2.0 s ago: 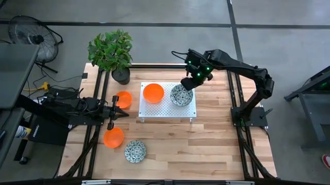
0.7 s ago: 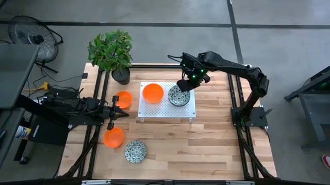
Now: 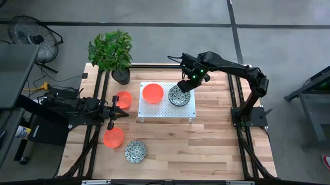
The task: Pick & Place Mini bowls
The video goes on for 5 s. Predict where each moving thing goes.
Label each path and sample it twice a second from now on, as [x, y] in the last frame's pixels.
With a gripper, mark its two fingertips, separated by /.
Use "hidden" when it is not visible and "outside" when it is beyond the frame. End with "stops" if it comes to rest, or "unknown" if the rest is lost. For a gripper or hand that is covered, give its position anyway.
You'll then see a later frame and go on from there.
robot's right gripper: [187, 91]/[189, 90] [188, 90]/[191, 88] [200, 82]/[203, 80] [213, 80]/[215, 78] [205, 92]/[205, 91] [196, 103]/[196, 103] [198, 102]/[198, 102] [199, 102]/[199, 102] [201, 100]/[201, 100] [202, 102]/[202, 102] [202, 103]/[202, 103]

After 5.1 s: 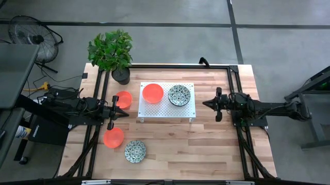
robot's left gripper: [129, 116]/[129, 116] [130, 113]/[130, 113] [129, 105]/[130, 105] [129, 104]/[129, 107] [128, 113]/[127, 118] [130, 130]/[126, 134] [129, 138]/[126, 142] [131, 137]/[131, 141] [132, 138]/[132, 143] stops

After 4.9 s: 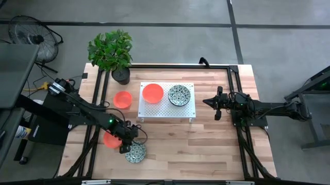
blue-and-white patterned bowl: [135, 152] [133, 153] [133, 155] [137, 152] [144, 145] [152, 132] [160, 119] [157, 121] [153, 125] stops
robot's left gripper: [132, 139]/[132, 145] [132, 141]/[132, 143] [135, 144]/[135, 145] [140, 145]/[140, 145] [148, 132]/[148, 132] [155, 120]/[155, 120] [167, 104]/[167, 104] [164, 107]/[164, 107] [160, 113]/[160, 113] [159, 115]/[159, 115] [157, 115]/[157, 115]
robot's right gripper: [202, 101]/[202, 101] [202, 101]/[202, 101] [202, 101]/[202, 101] [202, 101]/[202, 101] [202, 101]/[202, 101] [202, 101]/[202, 101] [202, 101]/[202, 101] [202, 103]/[202, 103] [203, 114]/[203, 114] [189, 127]/[189, 127] [180, 132]/[178, 129]

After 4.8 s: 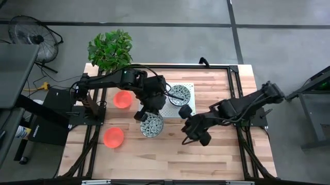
blue-and-white patterned bowl: [152, 125] [149, 127] [153, 124] [162, 116] [166, 104] [167, 107] [167, 108] [167, 109] stops
robot's left gripper: [158, 115]/[158, 115] [157, 117]/[157, 117] [159, 112]/[159, 112] [166, 107]/[166, 107] [168, 92]/[168, 92] [169, 97]/[169, 97] [170, 98]/[170, 98] [170, 102]/[170, 102] stops
robot's right gripper: [183, 132]/[182, 131] [176, 134]/[171, 129] [171, 126]/[168, 118] [179, 107]/[184, 99] [183, 108]/[188, 101] [179, 113]/[183, 106] [177, 111]/[182, 104] [177, 123]/[178, 115] [175, 118]/[178, 111] [173, 113]/[176, 106] [174, 110]/[177, 104]

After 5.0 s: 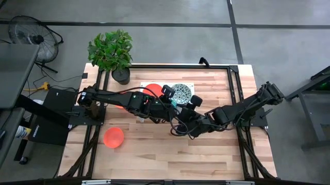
blue-and-white patterned bowl: [169, 111] [169, 112] [171, 110] [172, 107] [174, 105] [178, 94] [179, 92] [181, 92] [181, 92] [183, 91] [181, 95]
robot's left gripper: [171, 102]/[171, 102] [172, 103]/[172, 103] [171, 104]/[171, 104] [173, 104]/[173, 104] [178, 95]/[178, 95] [179, 82]/[179, 82] [184, 81]/[184, 81] [183, 82]/[183, 82] [183, 81]/[183, 81] [182, 80]/[182, 80] [182, 85]/[182, 85]
robot's right gripper: [174, 110]/[177, 104] [176, 108]/[176, 106] [175, 107]/[175, 107] [177, 111]/[178, 109] [198, 113]/[199, 109] [207, 118]/[207, 114] [213, 115]/[214, 112] [213, 115]/[214, 112] [213, 116]/[214, 113] [214, 118]/[215, 114] [213, 119]/[214, 116]

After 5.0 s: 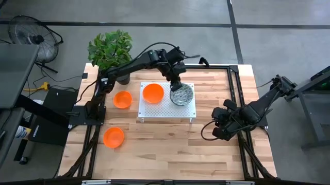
robot's left gripper: [182, 85]/[182, 85] [181, 85]/[181, 85] [180, 84]/[180, 84] [181, 84]/[181, 84] [183, 82]/[184, 85] [182, 79]/[182, 82] [177, 73]/[177, 77] [178, 72]/[176, 77] [176, 77]/[173, 81] [179, 85]/[175, 89] [175, 82]/[171, 85]
robot's right gripper: [213, 119]/[214, 116] [213, 121]/[215, 118] [214, 121]/[215, 118] [214, 121]/[215, 118] [214, 122]/[215, 118] [214, 122]/[215, 118] [213, 121]/[215, 118] [212, 116]/[213, 113] [211, 115]/[213, 112] [212, 112]/[214, 109] [211, 112]/[213, 109]

